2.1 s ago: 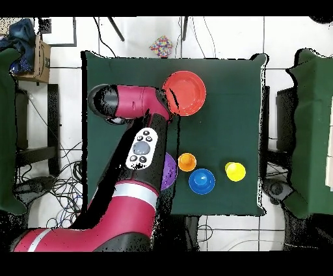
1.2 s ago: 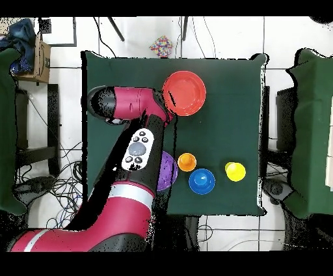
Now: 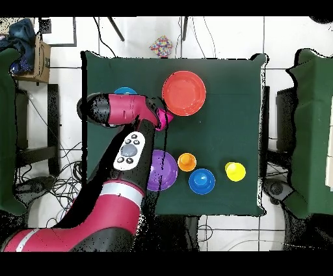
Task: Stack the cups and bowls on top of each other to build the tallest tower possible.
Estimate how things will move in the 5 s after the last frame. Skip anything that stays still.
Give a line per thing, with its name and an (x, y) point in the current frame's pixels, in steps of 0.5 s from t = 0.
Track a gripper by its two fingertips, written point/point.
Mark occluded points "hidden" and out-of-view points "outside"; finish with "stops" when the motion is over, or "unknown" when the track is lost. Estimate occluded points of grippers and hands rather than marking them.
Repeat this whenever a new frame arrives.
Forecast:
light blue translucent bowl: (125, 101) (125, 101) (125, 101) (123, 103) (122, 107) (123, 108) (123, 98) (121, 89) stops
gripper: (129, 105)/(138, 110) (124, 107)/(132, 113) (121, 112)/(129, 118) (124, 116)/(131, 122) (128, 117)/(136, 123) (128, 114)/(136, 120) (127, 113)/(134, 119) (123, 112)/(131, 118) (118, 108)/(126, 115) (116, 107)/(123, 115) (118, 100)/(125, 108)

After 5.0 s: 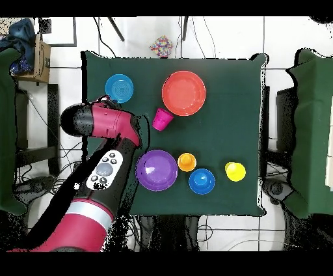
light blue translucent bowl: (119, 89) (119, 89) (119, 89) (119, 92) (119, 95) (120, 94) (122, 92) stops
gripper: (118, 101)/(125, 109) (121, 98)/(128, 105) (124, 101)/(130, 109) (126, 103)/(132, 111) (125, 104)/(131, 111) (125, 102)/(131, 110) (116, 104)/(122, 113) (111, 93)/(118, 102) (112, 79)/(119, 88) (116, 79)/(123, 88) (122, 84)/(128, 92)

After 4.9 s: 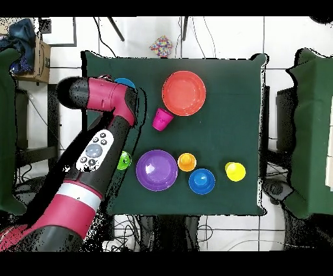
light blue translucent bowl: (122, 92) hidden hidden (122, 92) (122, 92) (124, 90) (125, 89) (124, 87) (122, 84) (120, 84) (116, 82)
gripper: (120, 83)/(127, 92) (130, 83)/(137, 91) (134, 82)/(140, 91) (133, 85)/(139, 93) (135, 92)/(141, 100) (135, 97)/(141, 104) (130, 97)/(137, 104) (128, 95)/(134, 102) (129, 94)/(129, 94) (128, 93)/(128, 93) (127, 92)/(127, 92)

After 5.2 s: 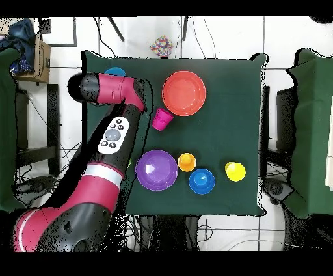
light blue translucent bowl: (115, 82) (110, 74) (110, 73) (114, 78) (119, 83) (123, 88) (127, 91) (128, 88) (124, 87) (129, 86) (139, 90)
gripper: (125, 89)/(125, 89) (122, 81)/(122, 81) (123, 81)/(123, 81) (127, 87)/(127, 87) (131, 93)/(131, 93) (134, 99)/(134, 99) (137, 102)/(137, 102) (139, 100)/(139, 100) (133, 101)/(133, 101) (140, 98)/(140, 98) (151, 102)/(151, 102)

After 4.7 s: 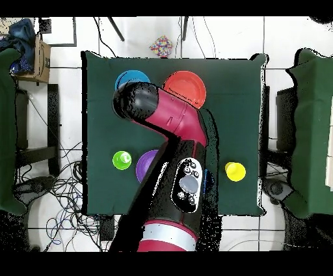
light blue translucent bowl: (133, 87) (143, 91) (152, 93) (160, 93) (165, 94) (168, 96) (169, 97) (169, 99) (170, 101) (172, 103) (172, 102)
gripper: (144, 100)/(144, 100) (156, 103)/(156, 103) (165, 106)/(165, 106) (173, 106)/(173, 106) (177, 106)/(177, 106) (179, 108)/(179, 108) (179, 109)/(179, 109) (179, 110)/(179, 110) (181, 112)/(181, 112) (182, 114)/(182, 114) (184, 112)/(184, 112)

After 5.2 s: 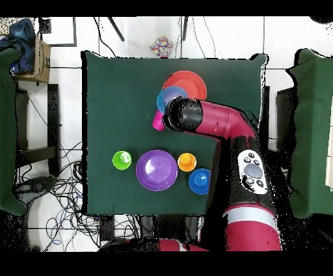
light blue translucent bowl: (172, 102) (174, 95) (177, 88) (178, 86) (178, 92) (178, 96) (178, 95) (180, 90) (180, 89) (180, 89) (183, 93)
gripper: (185, 111)/(185, 111) (188, 104)/(188, 104) (191, 97)/(191, 97) (192, 95)/(192, 95) (191, 101)/(191, 101) (190, 105)/(190, 105) (191, 104)/(191, 104) (193, 99)/(193, 99) (194, 97)/(194, 97) (194, 98)/(194, 98) (190, 94)/(197, 102)

